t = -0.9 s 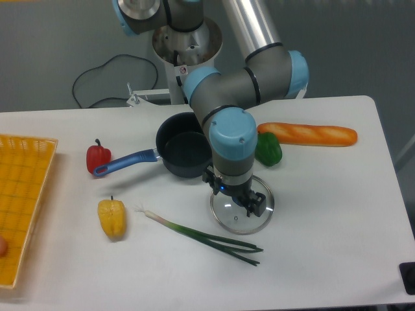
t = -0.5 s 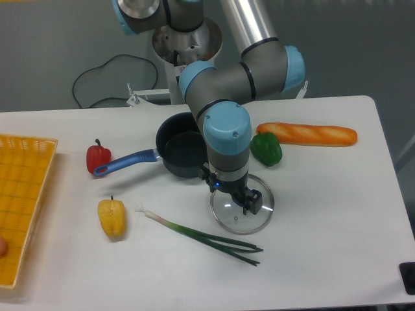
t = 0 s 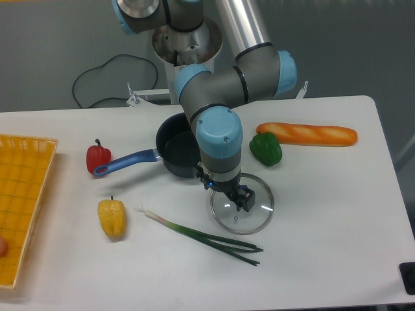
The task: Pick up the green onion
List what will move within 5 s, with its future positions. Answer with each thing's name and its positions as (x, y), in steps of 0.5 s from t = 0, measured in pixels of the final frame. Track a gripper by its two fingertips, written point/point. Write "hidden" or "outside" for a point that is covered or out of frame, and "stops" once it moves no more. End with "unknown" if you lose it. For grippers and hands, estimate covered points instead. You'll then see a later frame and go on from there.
green onion: (203, 237) (203, 237) (203, 237) (203, 237) (203, 237) (203, 237) (203, 237) (203, 237) (203, 237) (203, 237) (195, 253)
gripper: (238, 206)/(209, 186) (234, 214)/(202, 199) (229, 208)/(193, 205) (215, 203)/(180, 212) (212, 202)/(184, 224) (194, 216)/(166, 237) (183, 216)/(154, 236) (181, 213)/(153, 232) (179, 213)/(155, 228) (175, 215)/(159, 226) (171, 219)/(164, 223)

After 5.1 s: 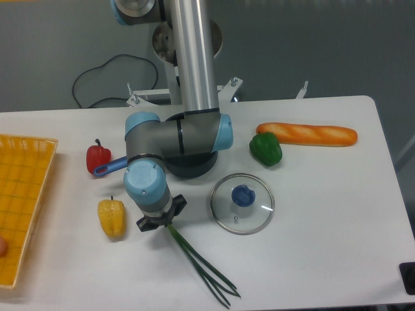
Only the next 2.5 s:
green onion: (193, 256) (187, 259) (173, 260) (157, 259) (162, 244) (164, 232)
gripper: (170, 220)/(165, 223) (168, 221)/(165, 223) (165, 223)/(161, 224) (163, 224)/(160, 224) (179, 210)/(176, 209) (197, 190)/(194, 188)

